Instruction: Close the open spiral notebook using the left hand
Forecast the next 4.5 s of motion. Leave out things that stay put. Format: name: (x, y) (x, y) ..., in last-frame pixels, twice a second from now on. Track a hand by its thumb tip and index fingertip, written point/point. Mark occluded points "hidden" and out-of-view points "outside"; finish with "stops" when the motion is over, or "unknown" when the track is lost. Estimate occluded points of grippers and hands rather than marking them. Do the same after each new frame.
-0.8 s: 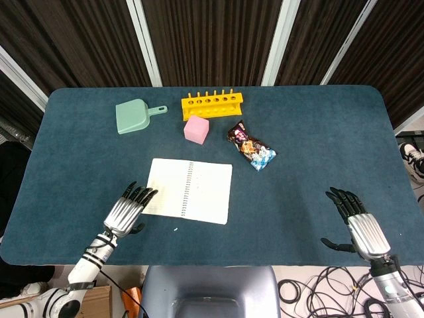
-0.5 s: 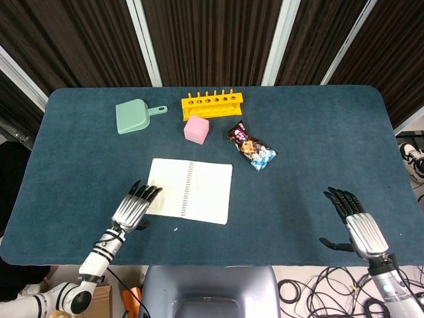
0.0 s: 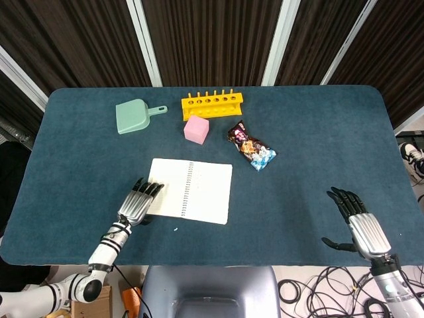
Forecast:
tan spiral notebook: (189, 190) (191, 189) (193, 186) (193, 186) (176, 189) (182, 190) (186, 193) stops
left robot hand: (152, 218)/(164, 185) (155, 213)/(164, 185) (158, 203)/(165, 185) (165, 202)/(172, 189) (160, 211)/(166, 200) (182, 210)/(193, 202) (190, 201)/(201, 176) (181, 202)/(190, 182) (128, 206)/(130, 179) (78, 209)/(72, 173)
right robot hand: (322, 238)/(327, 192) (324, 239)/(329, 193) (325, 239)/(330, 193) (326, 239)/(332, 192) (326, 240)/(333, 193) (327, 240)/(334, 193) (327, 240)/(335, 193) (326, 240)/(333, 193) (329, 238)/(337, 191) (333, 237)/(341, 189)

